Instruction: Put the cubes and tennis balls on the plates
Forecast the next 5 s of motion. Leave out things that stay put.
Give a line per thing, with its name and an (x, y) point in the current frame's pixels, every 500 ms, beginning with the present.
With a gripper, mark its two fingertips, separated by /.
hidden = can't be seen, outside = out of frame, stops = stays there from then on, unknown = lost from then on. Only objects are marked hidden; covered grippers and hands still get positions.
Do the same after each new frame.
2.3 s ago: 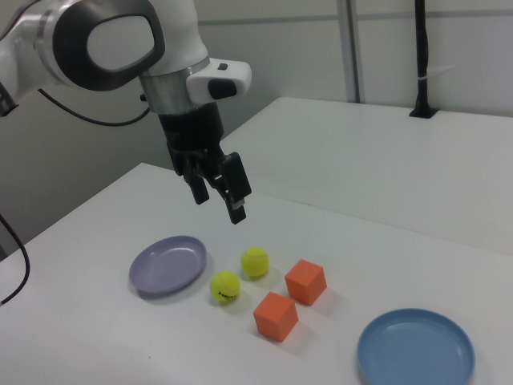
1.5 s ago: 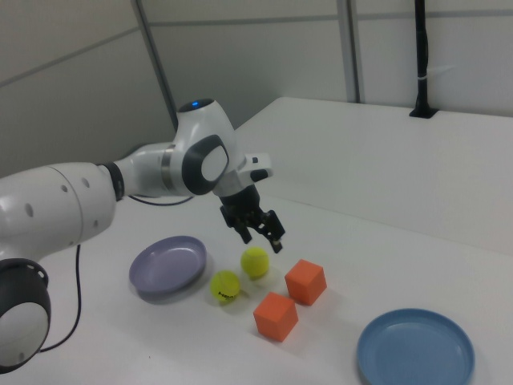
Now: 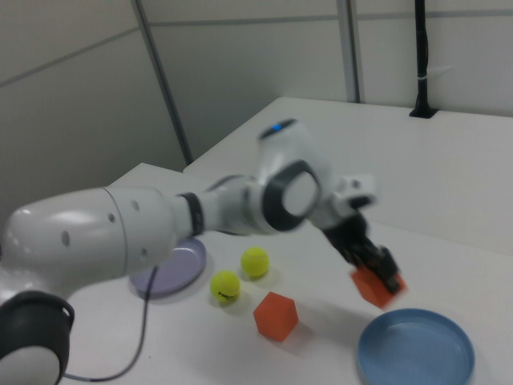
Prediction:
orange cube: (378, 285) (399, 321) (419, 357) stops
orange cube: (276, 317) (276, 317) (276, 317) (276, 317) (276, 317) (309, 322) (351, 329) (379, 335) (382, 339) stops
black robot gripper: (362, 272)/(395, 291) (365, 290)/(398, 310) (368, 308)/(401, 329) (316, 310)/(348, 324) (264, 312)/(295, 319) (286, 316)/(316, 326) (328, 320)/(358, 337) (347, 314)/(378, 334) (326, 289)/(358, 304) (297, 276)/(327, 286) (265, 266)/(293, 272)

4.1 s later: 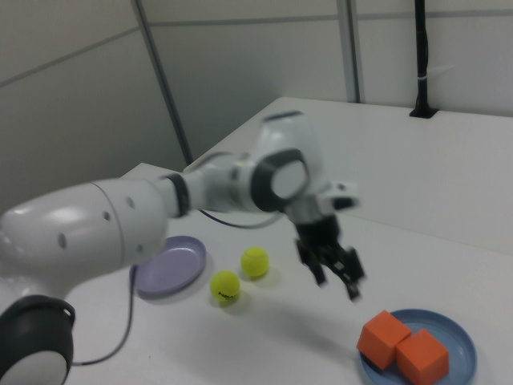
yellow tennis ball: (255, 261) (255, 261) (255, 261) (245, 253) (222, 233) (199, 244) (175, 260) (172, 262) stops
yellow tennis ball with black logo: (225, 286) (225, 286) (225, 286) (225, 286) (225, 286) (225, 286) (225, 286) (229, 290) (233, 295) (233, 289) (226, 282)
black robot gripper: (321, 283)/(354, 298) (290, 274)/(320, 283) (258, 264)/(286, 269) (231, 250)/(256, 253) (208, 229)/(233, 234) (185, 234)/(211, 237) (162, 243)/(189, 242) (184, 264)/(210, 263) (213, 287)/(239, 286) (219, 284)/(245, 289) (214, 275)/(240, 284)

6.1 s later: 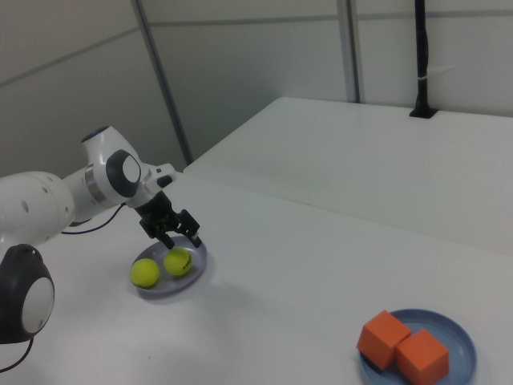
black robot gripper: (170, 246)/(198, 245) (173, 227)/(204, 233) (176, 208)/(211, 220) (180, 188)/(217, 207) (181, 191)/(219, 210) (183, 194)/(220, 212) (185, 200)/(218, 212) (192, 205)/(213, 213) (199, 210)/(207, 213) (198, 210)/(211, 214) (190, 205)/(218, 214)

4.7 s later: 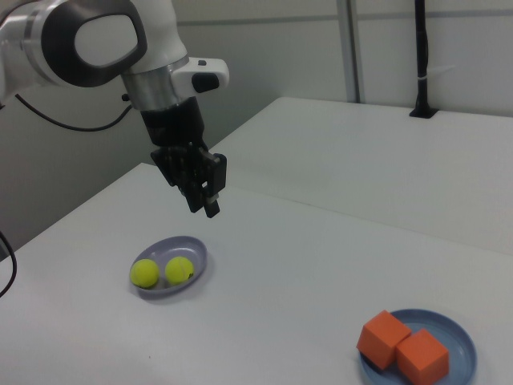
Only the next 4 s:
black robot gripper: (196, 209)/(213, 215) (185, 202)/(222, 213) (184, 201)/(224, 212) (184, 201)/(226, 212) (186, 202)/(225, 213) (188, 204)/(223, 214) (191, 206)/(221, 215) (198, 210)/(213, 214) (202, 212)/(208, 214)

